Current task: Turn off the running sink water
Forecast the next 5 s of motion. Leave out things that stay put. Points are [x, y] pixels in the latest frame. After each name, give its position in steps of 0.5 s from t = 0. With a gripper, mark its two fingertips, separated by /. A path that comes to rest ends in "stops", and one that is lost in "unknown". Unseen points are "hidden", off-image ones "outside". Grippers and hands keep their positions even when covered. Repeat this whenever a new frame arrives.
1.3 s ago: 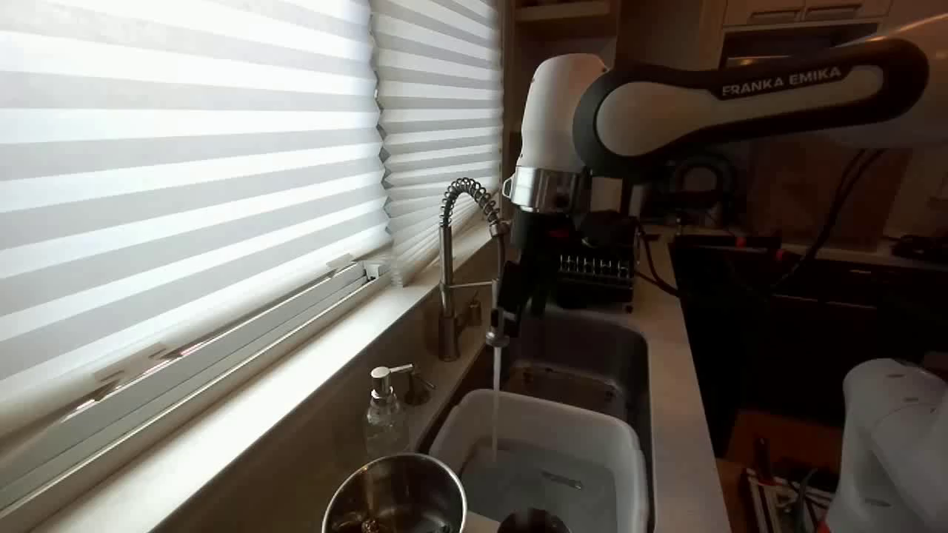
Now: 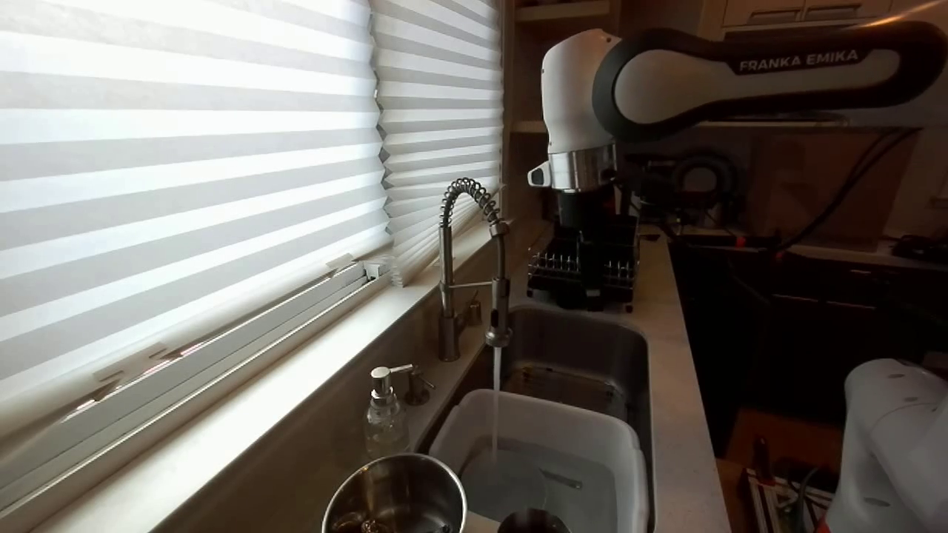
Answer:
gripper: [595, 284]/[596, 308] [594, 274]/[607, 294] [588, 277]/[603, 295] [587, 278]/[601, 296] [556, 283]/[571, 297] [516, 290]/[524, 305] [489, 282]/[493, 298] [482, 286]/[481, 301] [477, 292]/[473, 304] [475, 293]/[468, 304] [469, 299]/[463, 310]

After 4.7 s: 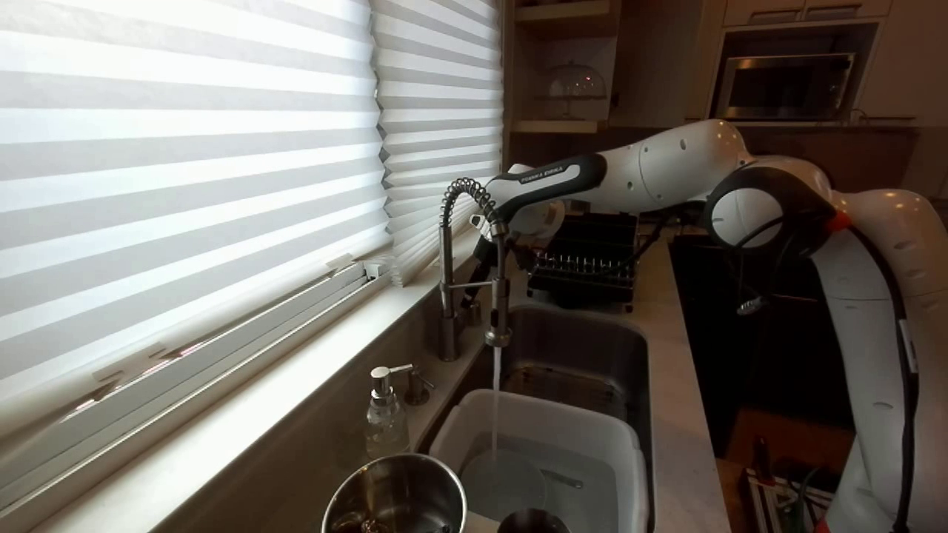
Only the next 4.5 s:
gripper: [471, 298]/[465, 309] [468, 291]/[462, 302] [471, 286]/[465, 297] [473, 293]/[467, 305] [472, 297]/[467, 308] [470, 300]/[465, 312] [477, 298]/[473, 311] [518, 288]/[519, 299] [562, 264]/[568, 269] [584, 246]/[592, 250]

